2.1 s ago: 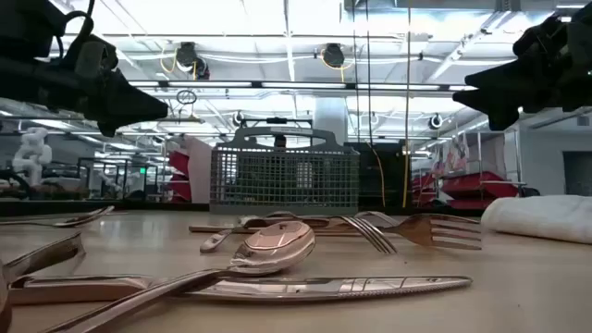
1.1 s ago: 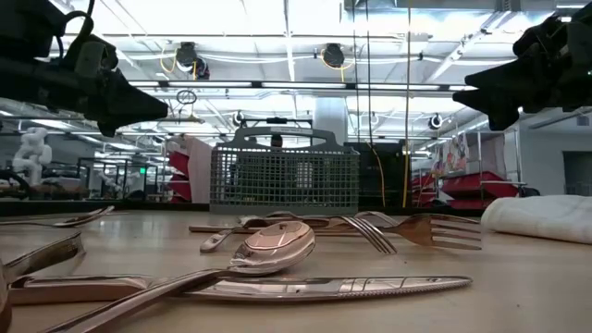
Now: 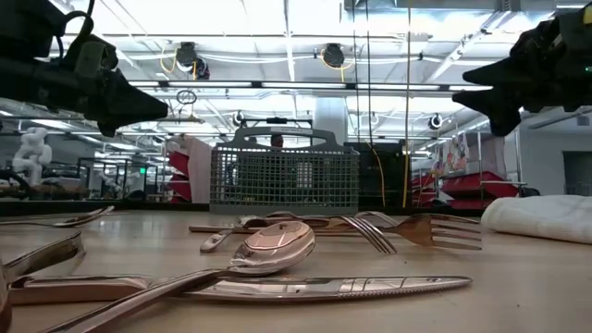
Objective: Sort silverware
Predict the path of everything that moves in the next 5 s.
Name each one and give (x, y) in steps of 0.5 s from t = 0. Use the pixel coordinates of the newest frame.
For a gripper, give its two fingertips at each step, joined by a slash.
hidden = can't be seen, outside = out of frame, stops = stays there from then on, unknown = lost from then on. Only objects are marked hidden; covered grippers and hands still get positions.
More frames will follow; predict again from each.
robot's left gripper: (166, 113)/(166, 107) (166, 113)/(166, 108) (168, 105)/(168, 99) (168, 84)/(169, 76) (162, 50)/(161, 39) (160, 2)/outside outside (117, 14)/outside (73, 90)/(36, 51) (19, 151)/outside (26, 192)/outside
robot's right gripper: (462, 77)/(453, 95) (461, 70)/(453, 92) (459, 72)/(452, 94) (459, 72)/(452, 94) (459, 72)/(452, 94) (459, 72)/(453, 95) (459, 76)/(453, 99) (457, 92)/(451, 115) (456, 108)/(450, 136) (456, 112)/(450, 140) (456, 113)/(451, 142)

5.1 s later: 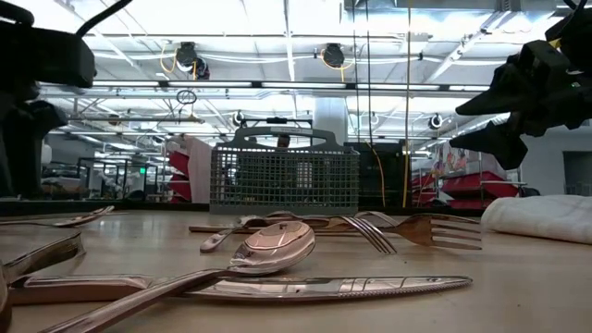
copper table knife: (51, 218) (51, 218) (51, 218) (51, 218) (55, 224) (57, 220) (84, 182) (150, 134) (222, 107) (239, 91) (236, 80)
robot's left gripper: (30, 199)/outside (49, 204)/(22, 205) (56, 206)/(30, 207) (41, 229)/(12, 231) (22, 251)/(20, 251) (25, 236)/(25, 236) (90, 183)/(90, 183) (210, 113)/(210, 113) (255, 85)/(255, 85) (258, 56)/(258, 56) (244, 48)/(244, 48)

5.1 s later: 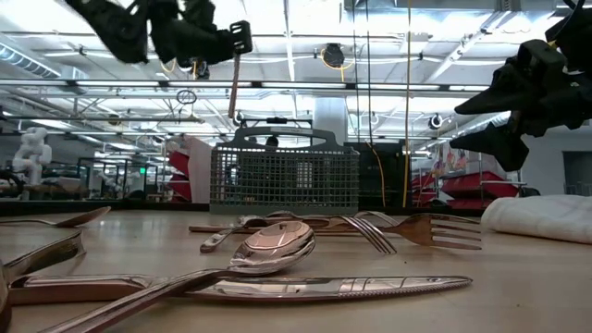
copper table knife: (236, 78) (237, 114) (238, 150) (236, 163) stops
robot's left gripper: (238, 50)/(238, 50) (241, 83)/(241, 83) (245, 116)/(245, 116) (245, 121)/(250, 121) (245, 71)/(253, 70) outside outside outside outside (211, 6)/outside (211, 6)/outside
robot's right gripper: (455, 113)/(451, 143) (455, 112)/(451, 144) (455, 112)/(451, 144) (455, 112)/(451, 144) (452, 100)/(448, 133) (431, 17)/(427, 42) (383, 114)/(375, 117) (367, 180)/(347, 179) (351, 216)/(335, 212) (349, 231)/(341, 228) (347, 231)/(346, 230)

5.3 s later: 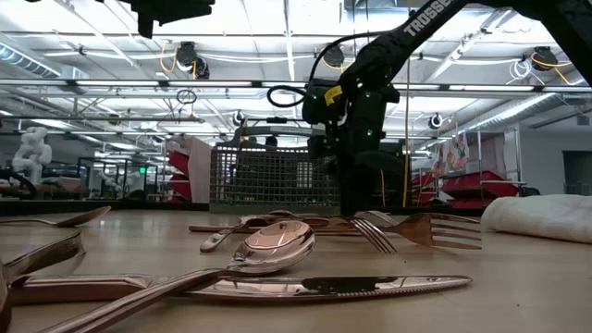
copper table knife: (316, 219) (316, 216) (318, 193) (327, 184) (334, 176) (320, 146) (285, 102) (272, 95) (251, 98) (245, 108) (240, 131)
copper spoon: (300, 220) (301, 218) (296, 205) (293, 202) (290, 208) (286, 217) stops
robot's left gripper: (211, 6)/outside (211, 6)/outside (211, 6)/outside (211, 7)/outside (211, 7)/outside (211, 6)/outside outside outside outside outside outside
robot's right gripper: (345, 222)/(344, 222) (347, 218)/(346, 217) (342, 193)/(341, 192) (350, 187)/(349, 186) (364, 182)/(364, 182) (340, 134)/(339, 133) (307, 89)/(306, 88) (289, 79)/(288, 77) (266, 73)/(266, 72) (257, 79)/(256, 79) (250, 102)/(249, 101)

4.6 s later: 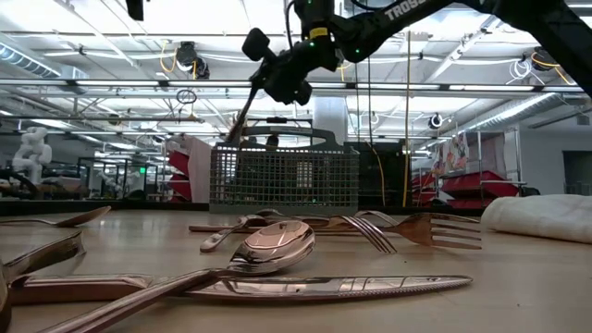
copper table knife: (244, 110) (239, 136) (239, 147) (236, 161) stops
copper fork: (379, 229) (379, 229) (379, 229) (379, 229) (379, 229) (379, 229) (379, 229) (384, 229) (390, 202) (389, 133) (389, 65)
copper spoon: (231, 232) (231, 232) (231, 232) (231, 232) (231, 232) (231, 232) (231, 232) (231, 232) (228, 233) (220, 234) (212, 235)
robot's right gripper: (256, 82)/(255, 81) (249, 106)/(247, 105) (251, 116)/(241, 106) (251, 85)/(243, 68) (296, 71)/(299, 71) (326, 100)/(331, 105) (378, 149)/(380, 151) (404, 209)/(402, 208) (429, 254)/(429, 252) (449, 214)/(449, 214) (412, 71)/(412, 71)

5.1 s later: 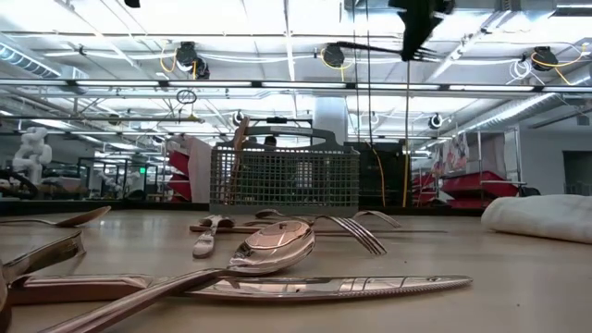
copper fork: (388, 51) (366, 69) (362, 100) (362, 112) (362, 116) (357, 143) (353, 157) (351, 165) stops
robot's right gripper: (404, 60)/(404, 60) (384, 52)/(384, 52) (377, 86)/(377, 86) (372, 95)/(372, 95) (370, 103)/(370, 103) (366, 124)/(366, 124) (364, 137)/(362, 136) (368, 137)/(357, 136) (366, 112)/(356, 108) (349, 72)/(352, 71) (365, 42)/(351, 61)

